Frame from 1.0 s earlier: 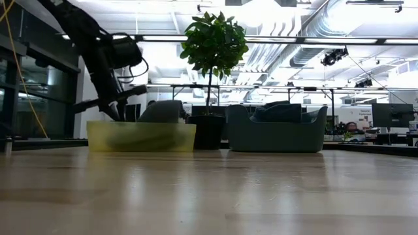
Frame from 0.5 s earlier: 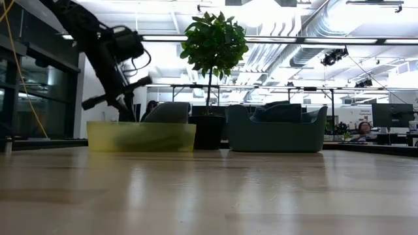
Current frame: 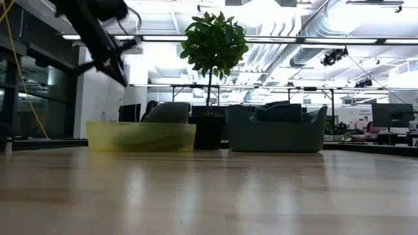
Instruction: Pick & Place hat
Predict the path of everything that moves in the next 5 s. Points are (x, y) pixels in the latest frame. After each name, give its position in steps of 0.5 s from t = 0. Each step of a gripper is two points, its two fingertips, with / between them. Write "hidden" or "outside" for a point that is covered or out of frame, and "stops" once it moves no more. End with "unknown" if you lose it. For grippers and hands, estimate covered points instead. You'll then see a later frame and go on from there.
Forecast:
robot's left gripper: (127, 90)/(127, 90) (138, 54)/(138, 54) (127, 54)/(127, 54) (115, 55)/(115, 55) (114, 57)/(114, 57) (112, 75)/(112, 75) stops
robot's right gripper: outside (352, 1)/(352, 9) (361, 4)/(357, 17) (358, 7)/(354, 19) (352, 1)/(345, 16) (345, 29)/(340, 40) (338, 42)/(333, 52) (334, 55)/(329, 59) (330, 59)/(327, 62) stops

